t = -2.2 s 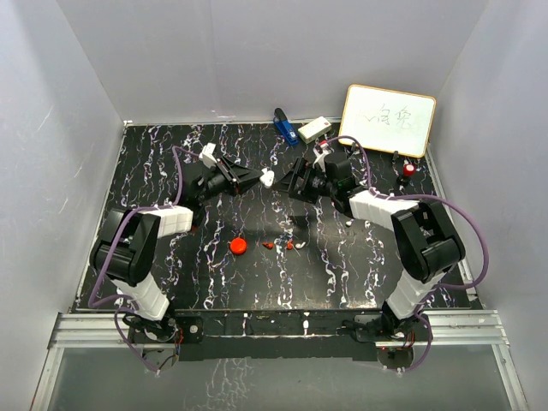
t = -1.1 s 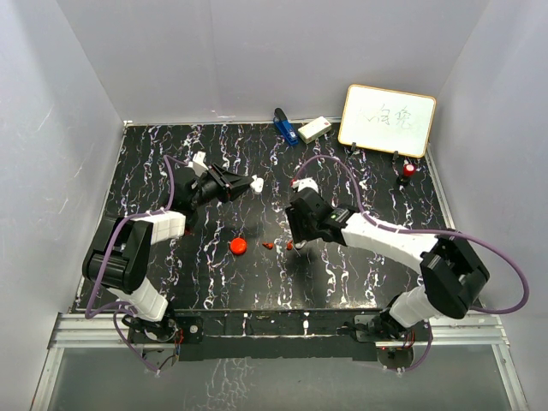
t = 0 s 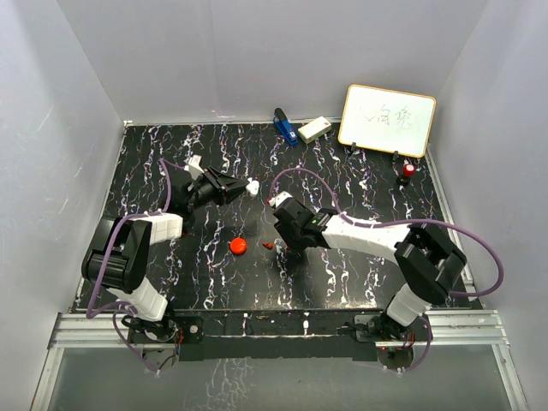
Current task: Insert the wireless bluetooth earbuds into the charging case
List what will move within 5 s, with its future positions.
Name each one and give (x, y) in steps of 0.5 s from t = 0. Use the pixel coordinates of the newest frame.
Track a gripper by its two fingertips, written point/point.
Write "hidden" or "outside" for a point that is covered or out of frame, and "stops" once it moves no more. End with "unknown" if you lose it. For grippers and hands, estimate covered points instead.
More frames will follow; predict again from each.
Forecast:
white charging case: (253, 187) (252, 188) (251, 189) (251, 190) (251, 190) (251, 191) (251, 192) (255, 190) (261, 187) stops
robot's left gripper: (248, 185)/(249, 182) (248, 186)/(248, 183) (247, 186)/(247, 184) (247, 186)/(247, 184) (247, 188)/(247, 185) (247, 188)/(247, 186) (246, 189)/(247, 187) (251, 186)/(251, 184) (257, 185)/(257, 183) stops
robot's right gripper: (293, 245)/(300, 239) (291, 246)/(297, 242) (292, 248)/(297, 243) (292, 247)/(296, 244) (293, 245)/(295, 244) (292, 221)/(294, 221) (287, 191)/(288, 191) (273, 175)/(274, 176) stops

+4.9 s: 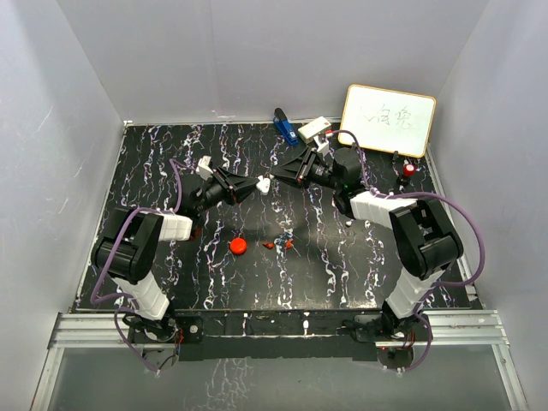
white charging case: (264, 184) (264, 183) (265, 181) (265, 180) (262, 180) (254, 181) (253, 185) (253, 188) (253, 190) stops
white earbud: (271, 176) (270, 177) (268, 178) (266, 200) (269, 220) (279, 212) (283, 212) (283, 212) (283, 212) (283, 212) hidden
robot's left gripper: (259, 183)/(259, 181) (260, 181)/(260, 179) (261, 180)/(261, 177) (261, 179)/(261, 177) (261, 178)/(261, 176) (251, 180)/(251, 177) (248, 184)/(248, 182) (249, 187)/(249, 184) (248, 188)/(248, 186) stops
robot's right gripper: (272, 172)/(272, 173) (270, 175)/(270, 176) (269, 175)/(269, 176) (267, 176)/(268, 176) (268, 176)/(268, 176) (278, 182)/(283, 184) (281, 209)/(291, 209) (286, 215)/(296, 215) (286, 210)/(293, 210) stops

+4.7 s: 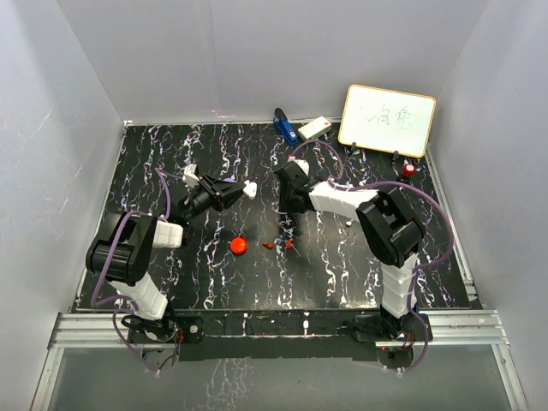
robot's right gripper: (282, 210)/(287, 210) (286, 210)/(292, 209) (287, 210)/(293, 209) (289, 210)/(291, 210) (290, 209)/(292, 209) (287, 205)/(289, 204) (284, 195)/(286, 193) (274, 197)/(286, 184) (271, 192)/(286, 188) (275, 196)/(286, 194) (278, 194)/(286, 193)

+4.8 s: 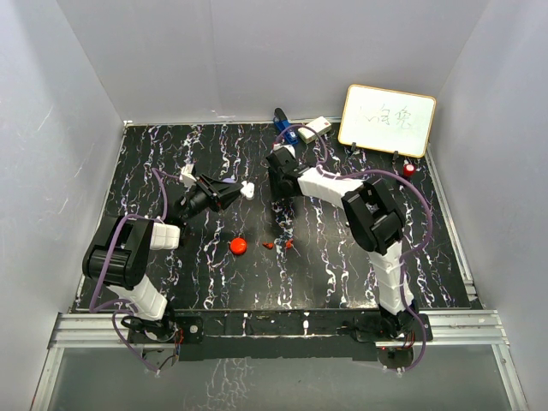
white charging case: (247, 190) (247, 191) (247, 192) (247, 192) (247, 192) (248, 184) (253, 181) (260, 181) (264, 182) stops
robot's left gripper: (243, 188)/(243, 186) (242, 190)/(242, 187) (242, 190)/(241, 188) (242, 190)/(241, 188) (242, 190)/(242, 188) (243, 184)/(243, 181) (250, 181)/(250, 179) (257, 180)/(257, 177) (261, 181)/(260, 178) stops
robot's right gripper: (277, 195)/(286, 194) (279, 194)/(286, 193) (279, 192)/(284, 192) (280, 192)/(284, 192) (282, 192)/(283, 192) (284, 179)/(285, 178) (279, 173)/(280, 172) (273, 171)/(274, 170) (270, 178)/(270, 176) stops

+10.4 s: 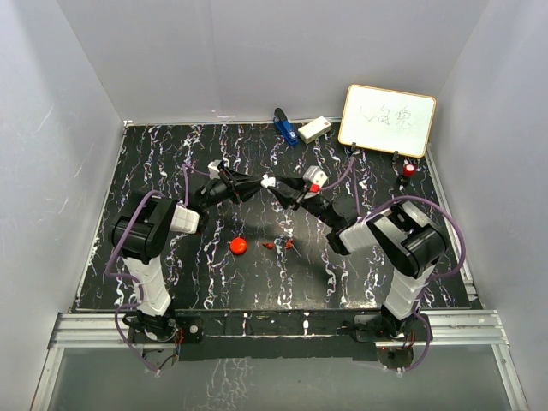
white charging case: (268, 182) (267, 186) (264, 188) stops
white earbud: (271, 181) (270, 185) (266, 187) stops
white earbud: hidden hidden (348, 223) hidden hidden hidden hidden (322, 223) (315, 222) (312, 220) (319, 213)
robot's right gripper: (270, 184)/(275, 176) (289, 137)/(303, 132) (323, 207)/(342, 207) (338, 219)/(359, 225) (335, 217)/(356, 224) (331, 216)/(351, 223) (326, 211)/(345, 217) (318, 211)/(337, 217) (298, 211)/(316, 217) (289, 213)/(309, 217) (300, 195)/(316, 192)

